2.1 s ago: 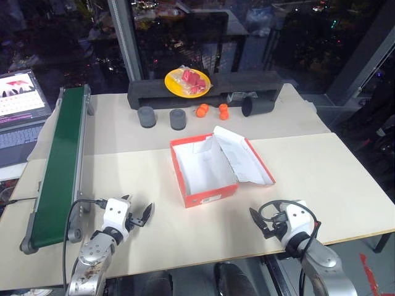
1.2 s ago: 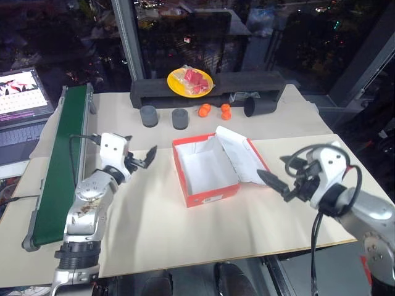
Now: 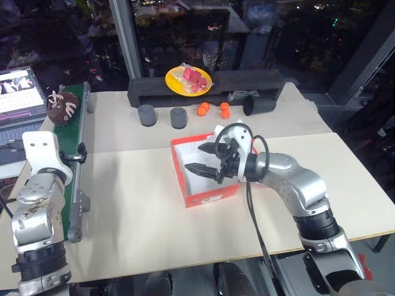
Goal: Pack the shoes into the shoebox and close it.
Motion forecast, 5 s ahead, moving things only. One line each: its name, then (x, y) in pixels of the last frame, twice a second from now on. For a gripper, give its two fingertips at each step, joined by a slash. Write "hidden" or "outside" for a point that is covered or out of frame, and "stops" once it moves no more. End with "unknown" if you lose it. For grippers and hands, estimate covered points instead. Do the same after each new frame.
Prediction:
brown shoe with pink laces: (62, 108) (60, 125) (57, 144) (89, 124) (144, 89) (201, 98) (217, 104) (219, 126) (220, 149) (219, 164) (216, 167)
brown shoe with pink laces: hidden hidden hidden hidden hidden hidden hidden hidden hidden (54, 104) (50, 123)
left gripper: (14, 141)/(83, 143) (14, 158)/(75, 158) (28, 154)/(72, 159) (69, 126)/(102, 132) (129, 94)/(159, 99) (188, 107)/(212, 114) (206, 113)/(226, 123) (188, 127)/(208, 138) (171, 140)/(189, 153) (149, 148)/(172, 160) (86, 146)/(135, 153)
right gripper: (185, 166)/(197, 147) (178, 168)/(190, 149) (175, 166)/(187, 145) (185, 132)/(197, 122) (201, 90)/(209, 95) (219, 88)/(221, 96) (220, 96)/(223, 101) (219, 119)/(223, 124) (218, 143)/(223, 148) (212, 154)/(223, 156) (203, 136)/(218, 128)

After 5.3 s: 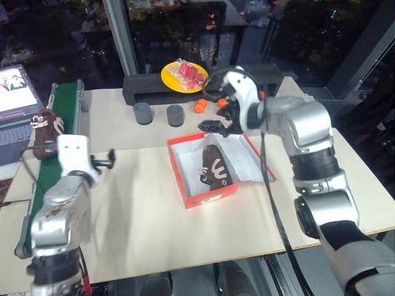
red shoebox with hinged lid: (215, 166) (215, 166) (215, 166) (215, 166) (215, 166) (215, 166) (215, 166) (215, 166) (215, 166) (207, 172) (209, 171)
brown shoe with pink laces: (47, 134) (45, 153) (44, 171) (73, 161) (147, 121) (201, 104) (208, 101) (218, 101) (197, 159) (198, 175) (195, 177)
left gripper: (48, 146)/(113, 149) (23, 155)/(81, 159) (25, 167)/(66, 174) (59, 153)/(90, 161) (140, 111)/(164, 118) (199, 92)/(218, 99) (199, 88)/(219, 94) (122, 78)/(142, 84) (135, 121)/(156, 138) (127, 128)/(149, 142) (143, 135)/(159, 153)
right gripper: (198, 126)/(216, 112) (201, 135)/(219, 124) (202, 138)/(220, 128) (203, 125)/(218, 120) (204, 90)/(212, 97) (206, 78)/(209, 86) (214, 80)/(216, 86) (225, 81)/(226, 88) (191, 141)/(199, 139) (191, 162)/(199, 158) (219, 167)/(227, 163)

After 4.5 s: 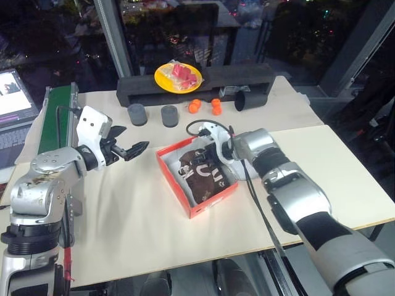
red shoebox with hinged lid: (207, 172) (209, 171) (210, 171) (210, 170) (210, 170) (217, 164) (213, 168) (208, 173) (205, 175) stops
brown shoe with pink laces: (198, 175) (195, 177) (192, 180) (190, 181) (190, 181) (190, 181) hidden hidden hidden hidden hidden
left gripper: (127, 128)/(149, 142) (143, 135)/(159, 153) (158, 142)/(168, 164) (170, 142)/(177, 167) (168, 139)/(175, 163) (165, 136)/(173, 161) (166, 141)/(174, 166) (166, 147)/(175, 171) (169, 152)/(179, 177) (165, 158)/(178, 178) (162, 163)/(178, 178)
right gripper: (191, 162)/(199, 158) (219, 167)/(227, 163) (246, 172)/(255, 167) (261, 174)/(269, 170) (252, 177)/(261, 173) (256, 177)/(265, 172) (235, 173)/(243, 169) (214, 170)/(222, 166) (208, 169)/(215, 166) (240, 175)/(247, 173) (264, 187)/(272, 186)

